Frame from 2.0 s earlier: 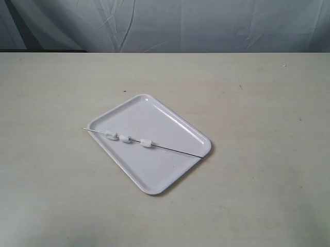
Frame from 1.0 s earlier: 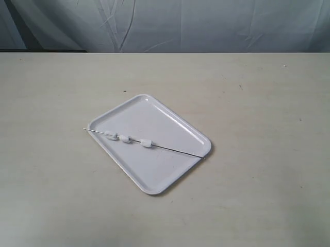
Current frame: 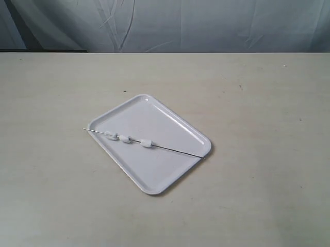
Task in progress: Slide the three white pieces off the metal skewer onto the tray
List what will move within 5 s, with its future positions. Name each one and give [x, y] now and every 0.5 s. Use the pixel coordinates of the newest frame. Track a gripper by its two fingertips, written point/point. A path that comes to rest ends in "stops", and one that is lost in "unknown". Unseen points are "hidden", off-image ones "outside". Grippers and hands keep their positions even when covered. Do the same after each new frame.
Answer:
metal skewer: [144, 143] [144, 143] [144, 143] [144, 143] [144, 143] [143, 144] [145, 142] [151, 132] [155, 134] [152, 136] [155, 142]
white marshmallow piece: [111, 135] [111, 135] [111, 135] [111, 135] [111, 135] [110, 136] [111, 132] [116, 116] [115, 115] [110, 118] [112, 121]
white marshmallow piece: [125, 139] [125, 139] [125, 139] [125, 139] [125, 139] [125, 140] [125, 136] [129, 122] [128, 121] [122, 122] [126, 127]
white marshmallow piece: [146, 143] [146, 143] [146, 143] [146, 143] [146, 143] [146, 144] [147, 142] [151, 132] [151, 131] [146, 132] [149, 138]
robot's left gripper: outside [20, 64]/[20, 64] [82, 140]/[85, 142] [87, 130]/[93, 132] [84, 130]/[91, 131] [86, 130]/[93, 131] [84, 130]/[95, 130] [99, 127]/[109, 114] [113, 122]/[116, 105] [114, 124]/[118, 108] [118, 119]/[119, 113]
robot's right gripper: outside [306, 20]/[306, 20] [203, 98]/[203, 98] [170, 150]/[172, 135] [166, 158]/[167, 144] [166, 156]/[168, 149] [168, 158]/[168, 157] [177, 144]/[177, 144] [175, 155]/[175, 155] [167, 147]/[168, 147] [167, 146]/[167, 146]

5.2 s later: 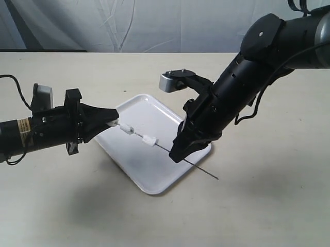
metal skewer: [156, 145] [172, 154] [189, 161] [200, 159] [197, 149] [182, 119] [166, 112] [156, 118] [148, 126] [154, 140] [175, 183]
white marshmallow piece: [112, 122] [112, 119] [110, 113] [114, 119] [137, 146] [143, 153] [143, 153] [143, 153] [143, 153] [142, 154] [139, 154]
white marshmallow piece: [127, 129] [143, 136] [162, 144] [176, 143] [176, 129] [169, 97] [155, 89] [144, 97] [137, 106] [130, 104] [101, 93]
white marshmallow piece: [150, 140] [166, 149] [185, 157] [196, 156] [193, 144] [180, 115] [166, 108] [154, 114] [146, 122] [153, 137] [172, 180]
robot's left gripper: [118, 119]/[119, 113] [117, 114]/[118, 110] [112, 104]/[113, 101] [110, 123]/[112, 120] [128, 131]/[135, 128] [142, 104]/[145, 98] [143, 100]/[145, 93] [143, 103]/[146, 95] [144, 102]/[146, 95] [145, 102]/[146, 99] [102, 79]/[102, 76]
robot's right gripper: [171, 157]/[172, 157] [193, 171]/[193, 171] [217, 184]/[217, 183] [221, 177]/[222, 176] [216, 170]/[217, 170] [191, 139]/[192, 139] [174, 135]/[175, 135] [161, 148]/[162, 148] [156, 149]/[156, 149] [163, 166]/[164, 166] [187, 213]/[187, 213]

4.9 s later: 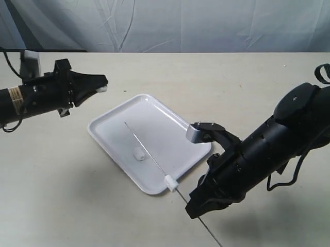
metal skewer: [174, 185] [175, 171] [174, 142] [176, 135] [184, 107] [171, 112] [161, 119] [156, 120] [154, 136] [152, 163] [154, 131]
white marshmallow piece: [102, 88] [105, 113] [130, 132] [127, 145] [120, 142] stops
white marshmallow piece: [171, 183] [173, 167] [172, 139] [174, 133] [183, 106] [170, 110] [161, 119] [155, 121] [142, 114] [112, 97] [123, 133]
robot's left gripper: [109, 82]/[109, 79] [108, 112]/[110, 110] [140, 129]/[142, 128] [136, 134]/[146, 130] [159, 118]/[163, 110] [160, 114]/[164, 105] [168, 119]/[173, 111] [170, 117]/[173, 112] [162, 113]/[163, 110] [107, 73]/[108, 69] [135, 130]/[139, 130]
robot's right gripper: [186, 212]/[186, 212] [188, 193]/[188, 193] [182, 172]/[183, 172] [183, 170]/[183, 170] [184, 138]/[185, 138] [172, 141]/[172, 141] [160, 149]/[161, 149] [158, 149]/[158, 149] [159, 162]/[159, 162] [160, 211]/[161, 211] [159, 145]/[160, 145]

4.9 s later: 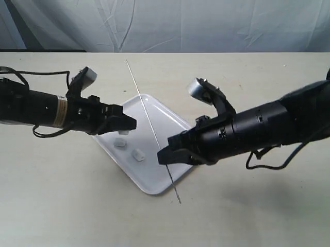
metal skewer: [153, 131] [159, 130] [161, 141] [161, 148] stops
white marshmallow piece: [123, 131] [124, 144] [124, 148] stops
robot's left gripper: [134, 123]/[137, 122] [129, 128]/[141, 127] [117, 102]/[130, 101] [105, 78]/[117, 78] [55, 41]/[61, 63] outside [1, 137]/[20, 147] [28, 163]/[44, 176] outside/[13, 148] outside outside
robot's right gripper: [159, 165]/[160, 165] [167, 134]/[167, 134] [164, 159]/[171, 159] [156, 141]/[171, 139] [197, 117]/[197, 117] [300, 114]/[300, 114] [279, 180]/[279, 180] [268, 190]/[268, 190] [280, 177]/[280, 177] outside outside

